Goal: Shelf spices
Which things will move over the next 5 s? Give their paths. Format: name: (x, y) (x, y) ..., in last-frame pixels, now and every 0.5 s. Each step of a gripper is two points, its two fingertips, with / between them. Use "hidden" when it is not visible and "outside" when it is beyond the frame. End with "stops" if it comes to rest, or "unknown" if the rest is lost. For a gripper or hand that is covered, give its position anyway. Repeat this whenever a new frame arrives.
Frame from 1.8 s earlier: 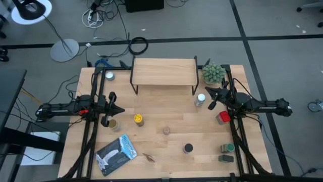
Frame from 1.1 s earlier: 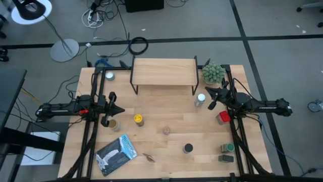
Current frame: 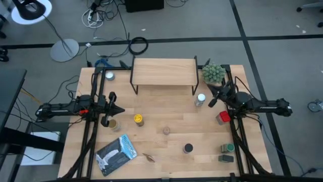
robot's right gripper: (208, 84)/(208, 84) (209, 86)/(209, 86) (208, 86)/(208, 86) (207, 88)/(207, 88) (206, 97)/(206, 97) (207, 111)/(207, 111) (208, 112)/(209, 112) (207, 107)/(210, 106) (202, 104)/(207, 102) (199, 100)/(205, 97) (197, 100)/(203, 98)

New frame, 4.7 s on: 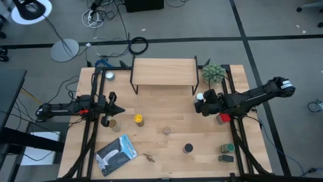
robot's right gripper: (199, 100)/(205, 98) (197, 100)/(203, 97) (197, 96)/(204, 94) (198, 97)/(202, 95) (202, 107)/(205, 105) (201, 113)/(204, 111) (200, 109)/(205, 108) (197, 102)/(207, 100) (193, 96)/(203, 94) stops

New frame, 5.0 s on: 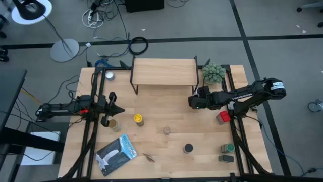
white-capped spice bottle: (197, 96) (197, 96) (197, 96) (193, 87) (190, 77) (186, 68) (181, 62) (183, 59) (187, 60) stops
robot's right gripper: (195, 96)/(201, 94) (194, 98)/(200, 96) (195, 99)/(200, 97) (189, 96)/(195, 93) (187, 83)/(193, 81) (178, 71)/(184, 70) (174, 64)/(181, 63) (182, 61)/(189, 61) (187, 64)/(194, 63) (185, 64)/(192, 63) (184, 61)/(191, 61)

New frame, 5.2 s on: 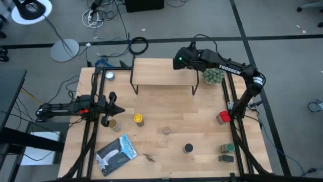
robot's right gripper: (183, 63)/(190, 62) (184, 62)/(191, 62) (186, 63)/(192, 64) (191, 63)/(197, 64) (190, 63)/(196, 63) (189, 64)/(196, 65) (189, 64)/(196, 64) (189, 65)/(196, 65) (188, 65)/(195, 65) stops

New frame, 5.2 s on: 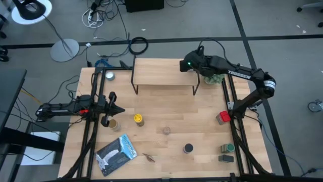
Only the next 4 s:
robot's left gripper: (125, 110)/(125, 111) (125, 110)/(125, 111) (125, 110)/(125, 111) (125, 110)/(125, 111) (125, 110)/(125, 111) (125, 110)/(125, 111) (123, 109)/(123, 109) (121, 104)/(121, 104) (131, 106)/(131, 107)
robot's right gripper: (187, 63)/(197, 62) (190, 75)/(200, 73) (194, 102)/(203, 99) (193, 105)/(202, 102) (200, 117)/(209, 113) (203, 120)/(212, 115) stops

